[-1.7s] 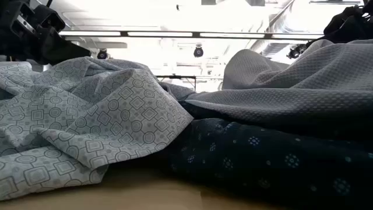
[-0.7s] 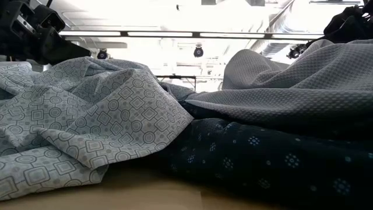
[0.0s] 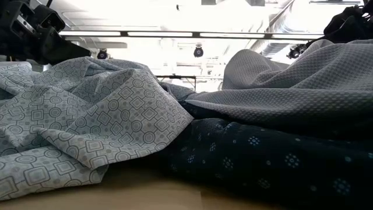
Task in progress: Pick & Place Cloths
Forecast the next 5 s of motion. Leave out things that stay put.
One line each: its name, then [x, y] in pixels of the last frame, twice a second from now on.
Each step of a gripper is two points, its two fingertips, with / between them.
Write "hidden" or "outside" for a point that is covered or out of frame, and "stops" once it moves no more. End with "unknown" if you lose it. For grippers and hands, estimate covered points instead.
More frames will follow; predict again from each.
robot's right gripper: [305, 51]/[296, 65] [305, 51]/[296, 65] [305, 51]/[296, 65] [305, 49]/[296, 63] [316, 17]/[305, 40] outside/[305, 26] outside/[319, 43] outside/[323, 92] [280, 83]/[256, 92] [314, 79]/[329, 111] [325, 112]/[346, 130]

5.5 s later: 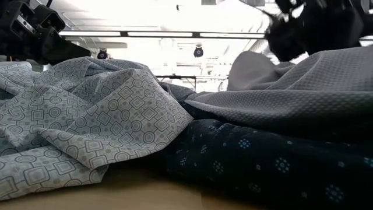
gray waffle-textured cloth: [300, 92] [296, 77] [294, 61] hidden [283, 9] hidden hidden hidden [262, 20] [275, 31] [282, 39]
navy dotted cloth: [267, 153] [267, 153] [262, 130] [262, 62] [324, 45] [336, 38] [311, 40] [295, 41] [268, 47] [267, 52] [276, 53]
robot's right gripper: [322, 90]/[330, 100] [276, 14]/[276, 15] outside outside outside outside outside outside outside outside outside

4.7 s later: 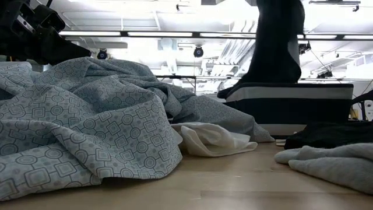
gray waffle-textured cloth: [283, 38] [281, 39] [279, 41] [293, 38] [279, 52] [262, 61] [283, 85] hidden hidden hidden hidden
navy dotted cloth: [275, 54] [277, 53] [278, 52] [284, 52] [277, 60] [264, 67] [288, 88] [297, 102] hidden hidden hidden
robot's right gripper: outside outside outside outside outside [259, 27]/[259, 27] [283, 64]/[284, 64] [303, 84]/[303, 84] [293, 99]/[294, 98] [289, 91]/[300, 89] [285, 64]/[300, 68]

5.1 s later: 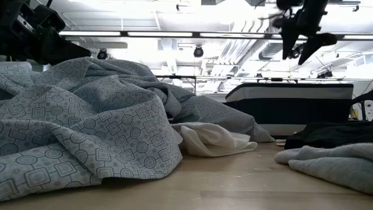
light blue geometric-patterned cloth: [96, 125] [96, 125] [96, 125] [96, 125] [96, 125] [96, 125] [96, 125] [96, 125] [96, 125] [97, 127] [112, 112]
robot's left gripper: [88, 56]/[88, 56] [90, 52]/[90, 52] [91, 43]/[91, 43] [87, 40]/[87, 39] [92, 29]/[79, 5] [102, 51]/[86, 36] [111, 68]/[87, 56] [114, 77]/[83, 69] [120, 102]/[82, 97] [111, 127]/[92, 129] [111, 83]/[108, 82]
robot's right gripper: [286, 59]/[300, 64] [293, 36]/[303, 45] [295, 28]/[304, 39] [294, 28]/[304, 39] [294, 26]/[303, 38] [295, 24]/[303, 36] stops

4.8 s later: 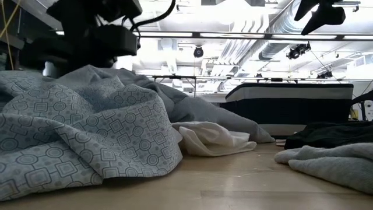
light blue geometric-patterned cloth: [98, 126] [134, 90] [156, 47] [171, 29] [186, 36] [192, 40] [182, 33] [176, 25] [181, 20] [209, 29] [239, 34]
robot's left gripper: [105, 116]/[102, 115] [142, 4]/[140, 3] outside outside outside outside outside outside outside outside outside
robot's right gripper: [296, 22]/[303, 35] [296, 22]/[303, 35] [292, 19]/[298, 33] outside outside outside outside outside outside outside outside

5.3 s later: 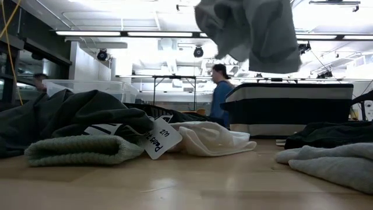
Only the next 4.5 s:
light blue geometric-patterned cloth: [252, 30] [265, 42] [277, 54] [290, 65] [284, 70] [280, 76] [282, 89] [284, 101] stops
robot's right gripper: outside [256, 11]/[257, 12] [255, 39]/[256, 40] [272, 54]/[273, 55] [271, 48]/[273, 47] [269, 56]/[271, 56] [283, 88]/[285, 88] [277, 115]/[279, 115] [278, 129]/[279, 129] [266, 104]/[279, 106]

